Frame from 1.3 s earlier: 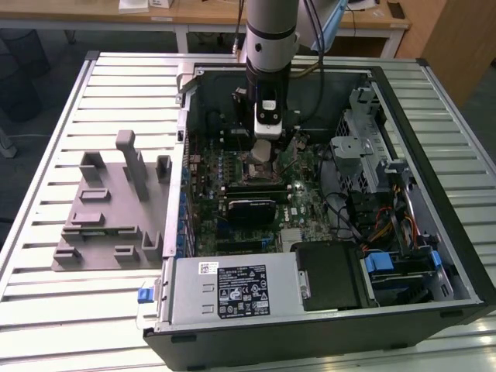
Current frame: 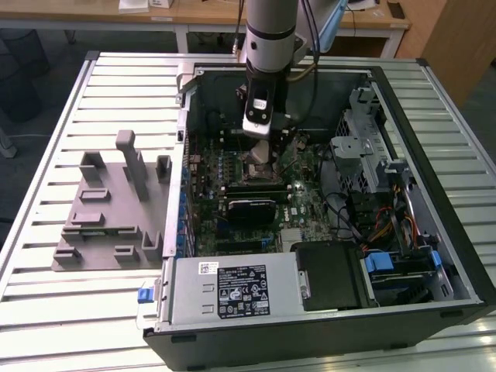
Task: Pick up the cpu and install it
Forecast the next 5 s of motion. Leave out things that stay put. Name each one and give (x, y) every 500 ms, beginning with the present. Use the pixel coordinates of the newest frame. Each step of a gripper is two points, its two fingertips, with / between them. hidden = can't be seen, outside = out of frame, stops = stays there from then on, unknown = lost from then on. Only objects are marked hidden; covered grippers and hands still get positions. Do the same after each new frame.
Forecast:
gripper: (267, 185)/(248, 173) (266, 186)/(249, 173) (266, 187)/(250, 173) (265, 188)/(251, 173) (264, 189)/(252, 173) (263, 190)/(253, 174) (262, 191)/(254, 174) (261, 192)/(255, 175) stops

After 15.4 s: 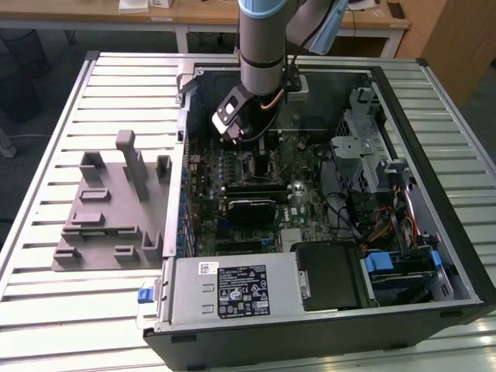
gripper: (253, 201)/(251, 182) (254, 197)/(251, 178) (254, 196)/(251, 177) (254, 196)/(251, 177) (253, 193)/(252, 181) (253, 189)/(252, 185) (253, 187)/(252, 187) (253, 187)/(252, 187) (253, 186)/(253, 185) (253, 183)/(253, 183) (253, 179)/(253, 179)

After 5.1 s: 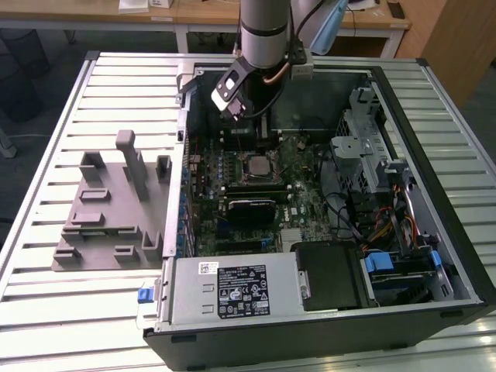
gripper: (253, 178)/(253, 178) (254, 173)/(254, 173) (255, 168)/(254, 168) (255, 165)/(255, 165) (255, 165)/(255, 165) (259, 165)/(259, 165) (266, 165)/(266, 165) (274, 164)/(274, 164) (282, 164)/(282, 164) (288, 164)/(288, 163) (290, 164)/(290, 163)

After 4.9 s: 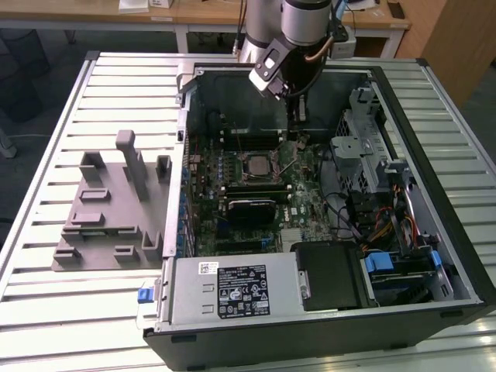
gripper: (290, 164)/(290, 163) (294, 164)/(293, 164) (298, 165)/(298, 164) (303, 165)/(303, 165) (305, 166)/(305, 166) (305, 168)/(305, 168) (305, 171)/(305, 171) (304, 173)/(304, 173) (304, 173)/(304, 173) (301, 173)/(301, 173) (295, 173)/(295, 173)

